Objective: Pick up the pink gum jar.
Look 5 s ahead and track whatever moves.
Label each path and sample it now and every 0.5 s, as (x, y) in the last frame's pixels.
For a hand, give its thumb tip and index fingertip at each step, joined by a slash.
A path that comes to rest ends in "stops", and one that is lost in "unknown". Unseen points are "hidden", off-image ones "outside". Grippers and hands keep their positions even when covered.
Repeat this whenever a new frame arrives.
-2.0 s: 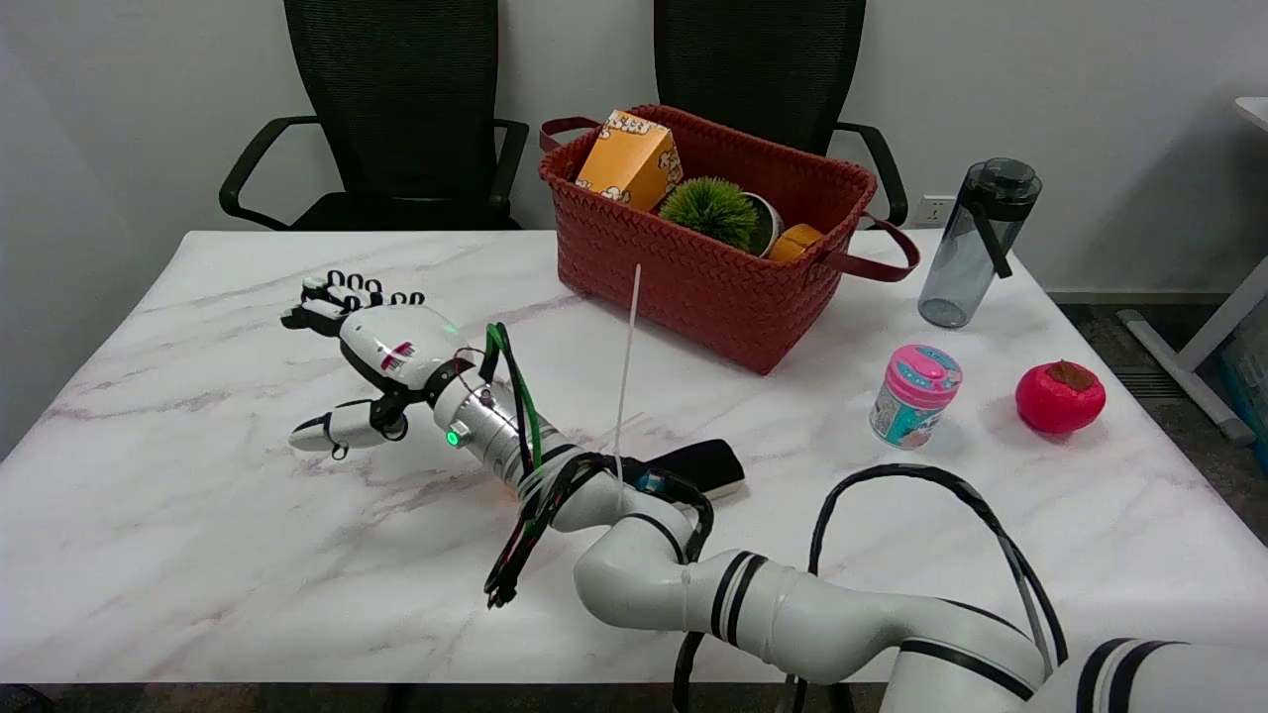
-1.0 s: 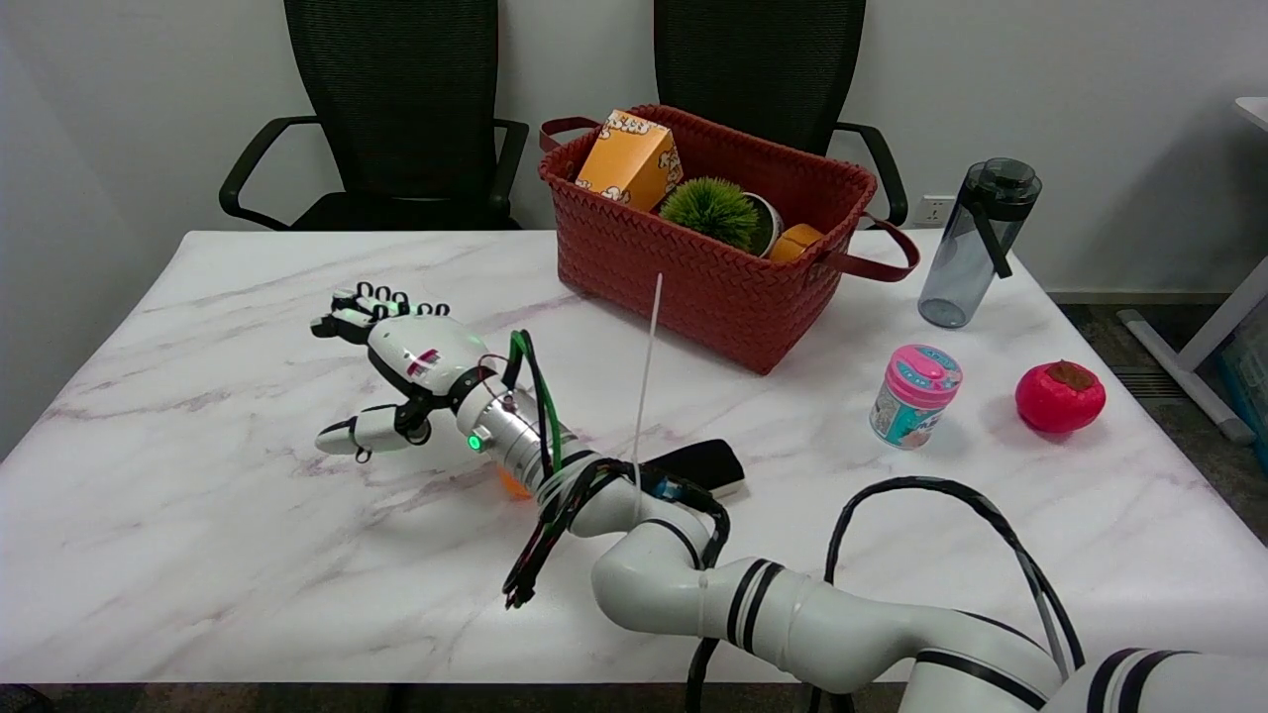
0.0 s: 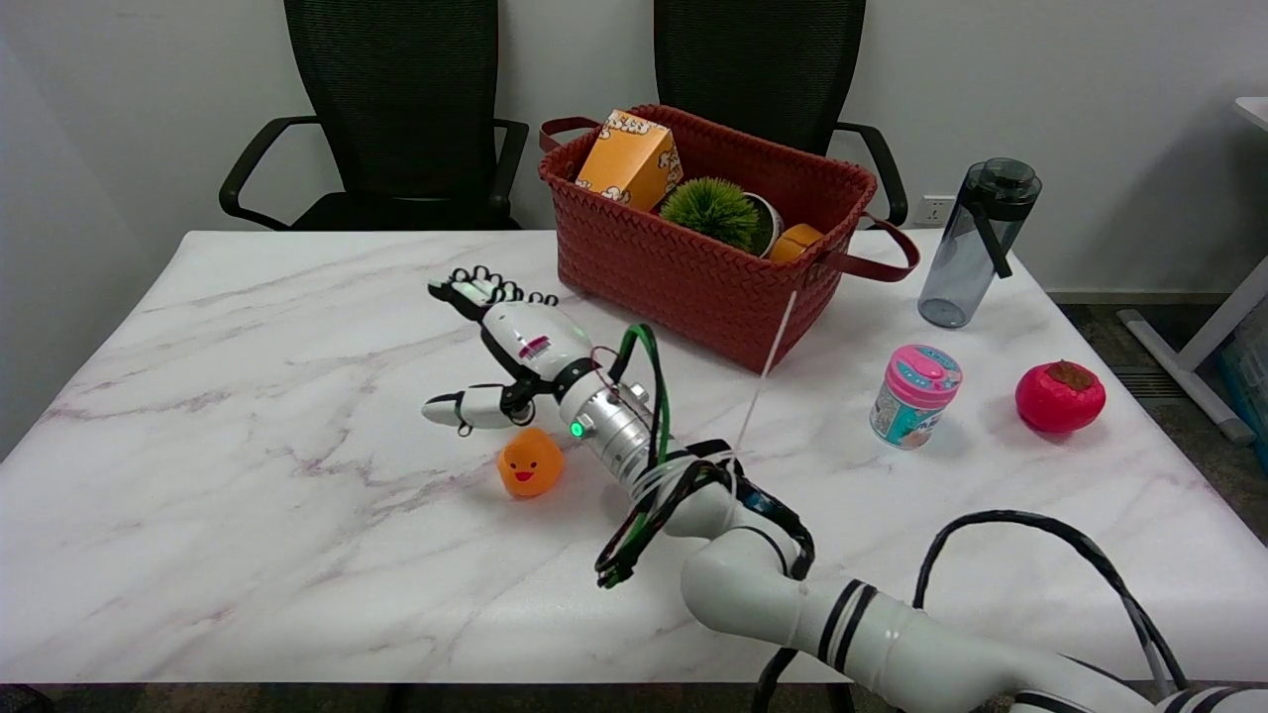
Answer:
white five-fingered robot hand: (424, 410)/(430, 287) (472, 393)/(489, 268) (527, 368)/(562, 242) (584, 340)/(640, 213) (641, 312)/(718, 184) (693, 305)/(802, 180) (744, 305)/(887, 186) (795, 305)/(973, 192) (845, 299)/(1038, 218) (890, 296)/(1059, 251) (894, 306)/(1047, 273)

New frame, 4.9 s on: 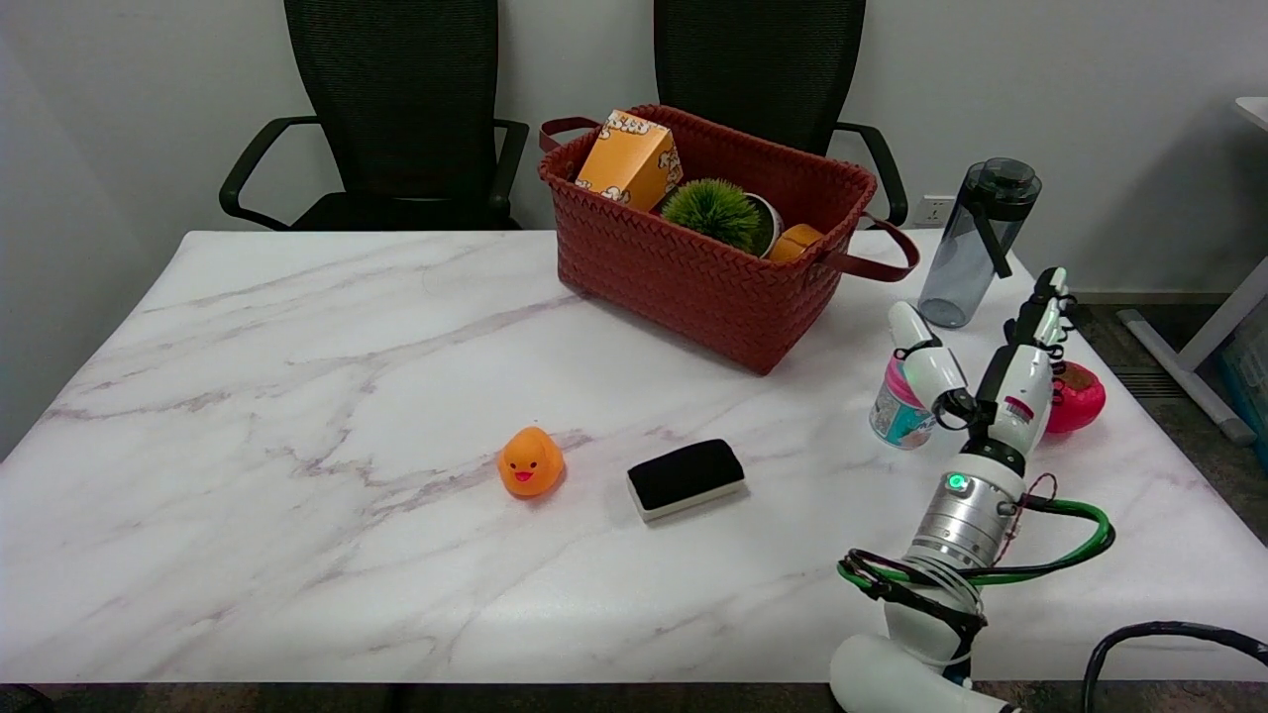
white five-fingered robot hand: (896, 305)/(1050, 271) (882, 311)/(1030, 281) (866, 325)/(1012, 293) (860, 333)/(1001, 305) (860, 345)/(993, 317) (846, 366)/(991, 325) (844, 372)/(987, 327) (846, 370)/(983, 328) (849, 367)/(978, 330) (852, 363)/(934, 338) (854, 340)/(905, 321)

